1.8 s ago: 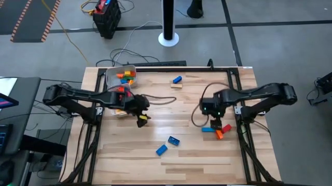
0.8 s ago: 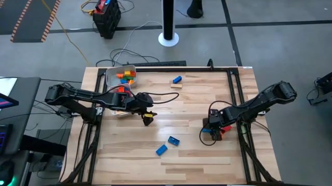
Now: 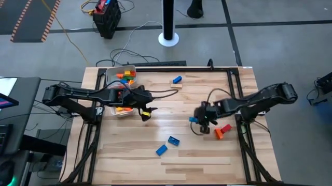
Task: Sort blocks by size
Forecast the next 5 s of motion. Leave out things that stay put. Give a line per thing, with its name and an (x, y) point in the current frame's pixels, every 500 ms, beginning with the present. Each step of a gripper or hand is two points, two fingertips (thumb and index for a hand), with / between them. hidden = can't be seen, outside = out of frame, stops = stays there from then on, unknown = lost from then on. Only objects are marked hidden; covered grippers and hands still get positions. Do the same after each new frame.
long light blue brick: (196, 120) (179, 115) (178, 117) (176, 119) (171, 118) (153, 110) (135, 102) (125, 107) (119, 110) (118, 112) (117, 114)
robot's left gripper: (155, 99)/(157, 108) (163, 101)/(162, 111) (171, 111)/(169, 121) (175, 115)/(173, 124) (177, 118)/(176, 122) (175, 118)/(175, 120) (136, 102)/(137, 103) (121, 111)/(122, 113) (109, 112)/(110, 114) (117, 107)/(121, 113) (142, 116)/(144, 122)
robot's right gripper: (197, 123)/(197, 119) (182, 119)/(181, 115) (178, 124)/(177, 121) (175, 123)/(175, 121) (177, 123)/(176, 121) (175, 120)/(174, 118) (180, 106)/(181, 103) (180, 110)/(181, 106) (179, 109)/(180, 105) (179, 108)/(180, 104) (184, 108)/(185, 104)

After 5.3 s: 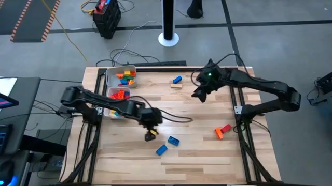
wide blue brick: (174, 141) (174, 141) (174, 141) (174, 141) (173, 138) hidden hidden hidden (119, 101) stops
robot's left gripper: (158, 126)/(158, 133) (176, 131)/(174, 139) (180, 135)/(177, 142) (178, 139)/(175, 146) (174, 137)/(173, 141) (160, 112)/(160, 116) (129, 97)/(132, 100) (113, 98)/(119, 105) (110, 98)/(118, 102) (114, 94)/(122, 98) (146, 122)/(148, 130)
robot's right gripper: (191, 97)/(194, 93) (195, 95)/(199, 91) (197, 98)/(201, 93) (200, 98)/(204, 94) (201, 98)/(205, 94) (207, 87)/(212, 83) (205, 87)/(210, 83) (198, 86)/(203, 82) stops

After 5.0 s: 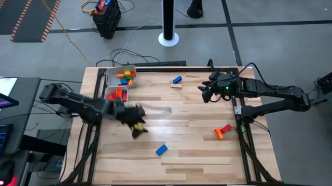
wide blue brick: (161, 150) (161, 150) (161, 150) (162, 150) (157, 141) (148, 126) (147, 125) (146, 124) (136, 107) (120, 100) (138, 101)
hand on the right: outside outside outside outside outside outside outside outside (329, 17)/(324, 14) (315, 18)/(309, 12) outside
robot's left gripper: (146, 122)/(148, 130) (157, 141)/(160, 148) (161, 138)/(163, 148) (162, 137)/(163, 146) (163, 137)/(163, 146) (156, 113)/(159, 122) (144, 121)/(150, 127) (144, 122)/(147, 125) (140, 108)/(143, 111) (112, 101)/(116, 104) (118, 95)/(124, 100)
robot's right gripper: (198, 87)/(202, 83) (200, 88)/(204, 83) (200, 91)/(205, 86) (200, 91)/(205, 86) (200, 90)/(205, 86) (200, 90)/(205, 86) (198, 88)/(202, 83) (198, 88)/(202, 83) (197, 87)/(202, 83) (196, 85)/(201, 81) (188, 90)/(192, 86)

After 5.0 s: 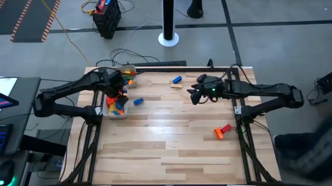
wide blue brick: (138, 101) (143, 104) (146, 105) (147, 105) (147, 105) (135, 102) (120, 102) (115, 106) stops
robot's left gripper: (118, 95)/(124, 100) (137, 97)/(141, 103) (145, 101)/(148, 108) (146, 103)/(149, 110) (145, 106)/(147, 110) (140, 102)/(142, 105) (113, 95)/(117, 97) (123, 91)/(130, 95) (152, 90)/(155, 96) (168, 82)/(171, 88) (171, 76)/(175, 81)
robot's right gripper: (188, 90)/(192, 86) (182, 93)/(186, 89) (183, 93)/(187, 90) (183, 93)/(187, 89) (183, 94)/(187, 90) (184, 96)/(188, 92) (183, 94)/(187, 90) (183, 95)/(187, 91) (189, 99)/(194, 95) (198, 105)/(203, 102) (198, 109)/(203, 106)

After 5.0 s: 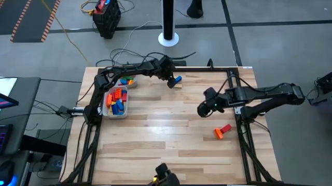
narrow blue brick: (177, 80) (177, 80) (177, 80) hidden (178, 86) (178, 87) (178, 87) hidden hidden hidden hidden
plain wooden block: (176, 86) (176, 86) (177, 90) (177, 95) stops
hand on the left: outside outside outside outside outside outside outside outside outside (324, 147)/(322, 153) (299, 77)/(292, 81)
robot's left gripper: (171, 76)/(175, 81) (173, 75)/(176, 80) (177, 78)/(180, 82) (178, 83)/(178, 83) (179, 82)/(180, 85) (176, 83)/(179, 89) (177, 86)/(178, 89) (176, 81)/(177, 84) (169, 76)/(170, 78) (160, 74)/(161, 77) (142, 91)/(143, 94)
robot's right gripper: (198, 109)/(203, 106) (197, 106)/(202, 104) (198, 106)/(203, 103) (198, 107)/(203, 105) (197, 109)/(202, 106) (197, 109)/(202, 105) (201, 106)/(205, 103) (201, 106)/(206, 103) (201, 101)/(205, 97) (199, 99)/(204, 95) (198, 99)/(203, 95)

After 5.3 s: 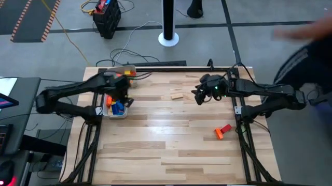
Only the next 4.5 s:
robot's left gripper: (124, 98)/(127, 100) (116, 98)/(123, 101) (133, 97)/(138, 101) (134, 100)/(139, 104) (134, 101)/(139, 105) (133, 100)/(139, 104) (134, 100)/(139, 104) (144, 97)/(149, 101) (162, 97)/(166, 98) (166, 97)/(170, 97)
robot's right gripper: (192, 92)/(196, 88) (185, 100)/(188, 95) (181, 105)/(183, 99) (180, 103)/(181, 95) (178, 100)/(178, 93) (179, 101)/(180, 95) (180, 101)/(180, 98) (180, 100)/(181, 96) (178, 100)/(179, 96) (177, 103)/(178, 99)

